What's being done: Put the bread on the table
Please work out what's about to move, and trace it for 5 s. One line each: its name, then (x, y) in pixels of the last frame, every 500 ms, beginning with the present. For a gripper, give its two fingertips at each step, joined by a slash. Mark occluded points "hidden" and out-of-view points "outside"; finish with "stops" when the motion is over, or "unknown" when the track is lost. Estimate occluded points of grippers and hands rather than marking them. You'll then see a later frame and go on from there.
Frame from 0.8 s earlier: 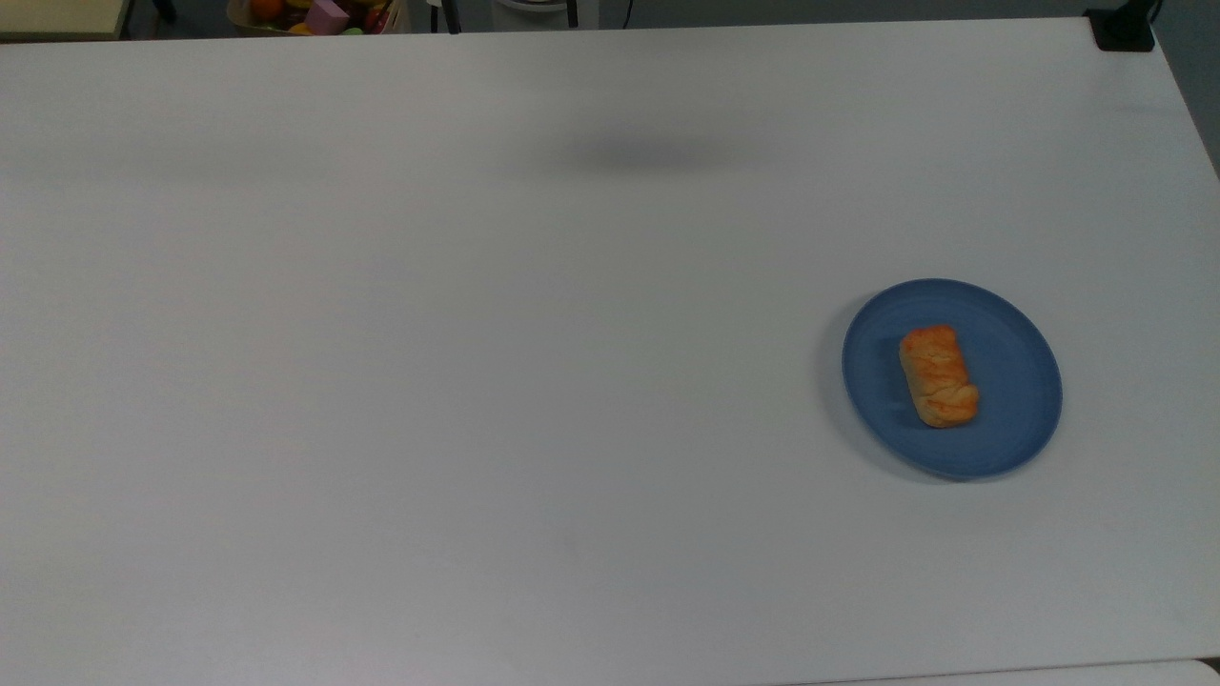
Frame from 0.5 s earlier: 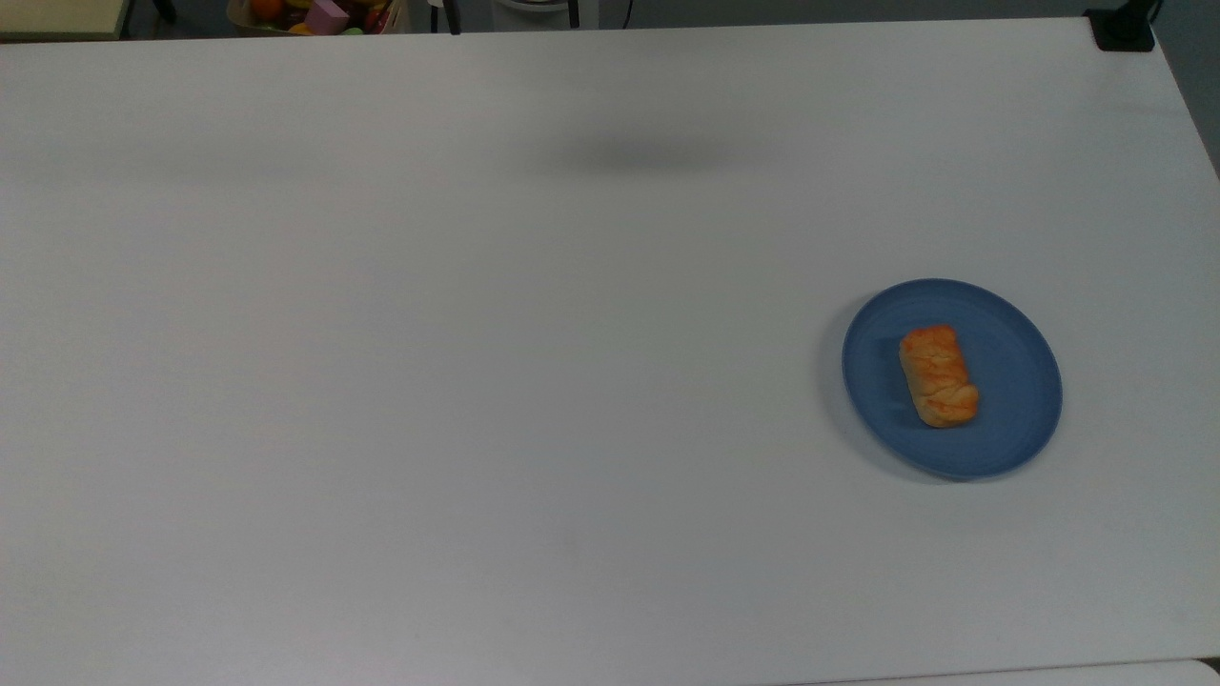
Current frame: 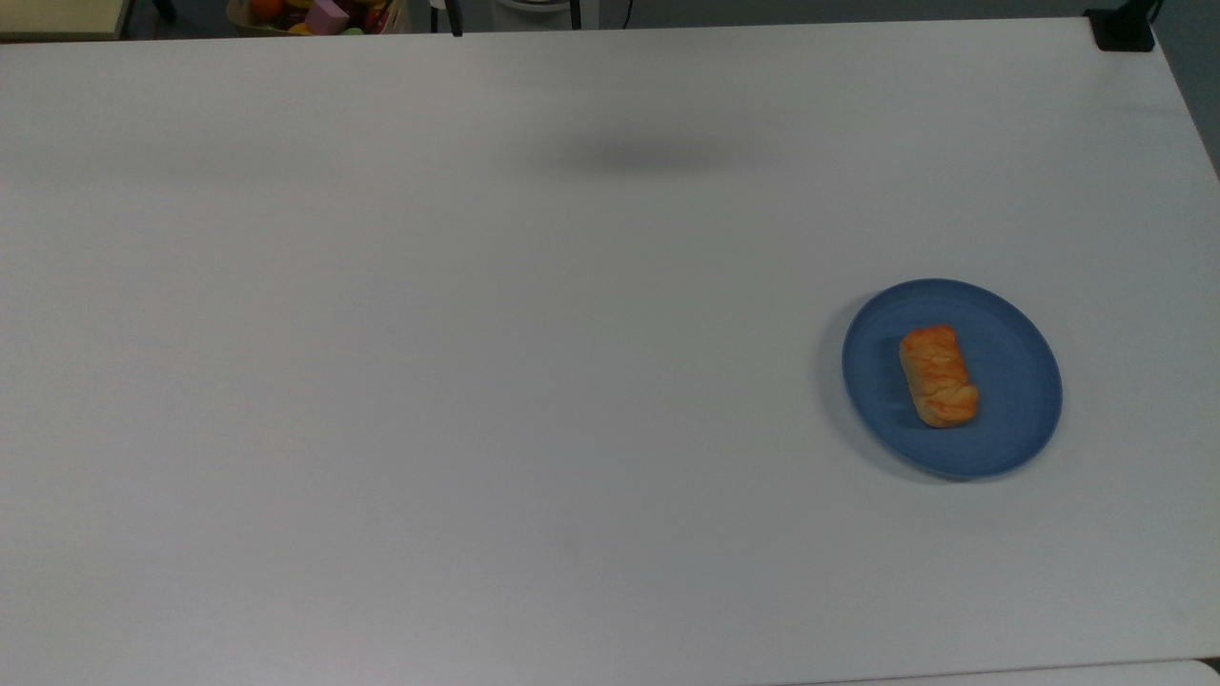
golden bread pastry: (940, 375) (940, 375) (940, 375) (940, 375) (940, 375) (940, 375) (940, 375) (942, 375) (944, 377) (955, 360) (963, 282)
gripper: (468, 30)/(574, 24) (541, 67)/(642, 54) (661, 128)/(761, 116) (804, 227)/(901, 208) (861, 291)/(953, 277) (897, 345)/(984, 335) (910, 369)/(992, 357) (916, 376)/(979, 366) (924, 382)/(956, 376) (930, 376)/(964, 371) (956, 288)/(991, 283)

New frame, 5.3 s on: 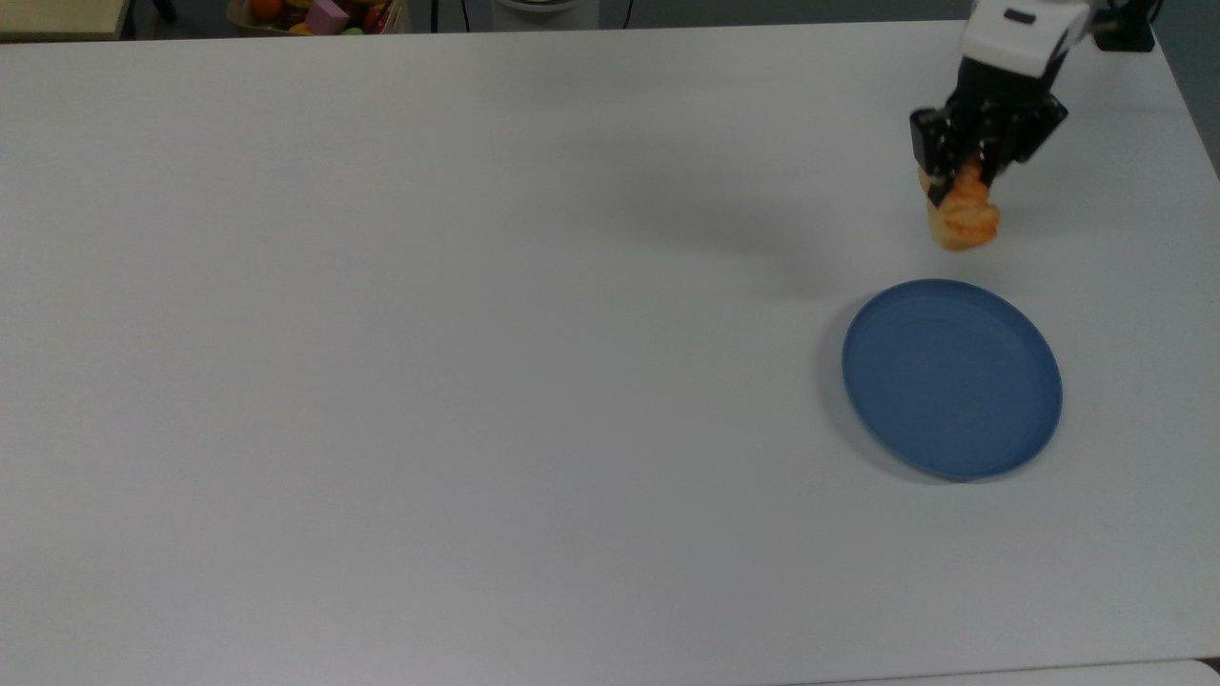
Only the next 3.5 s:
golden bread pastry: (959, 200) (916, 121) (884, 96) (874, 114) stops
gripper: (940, 204)/(975, 200) (894, 112)/(927, 106) (868, 94)/(897, 85) (863, 119)/(890, 109) (850, 128)/(895, 114) (845, 122)/(914, 109) (821, 74)/(907, 72) (667, 1)/(768, 20)

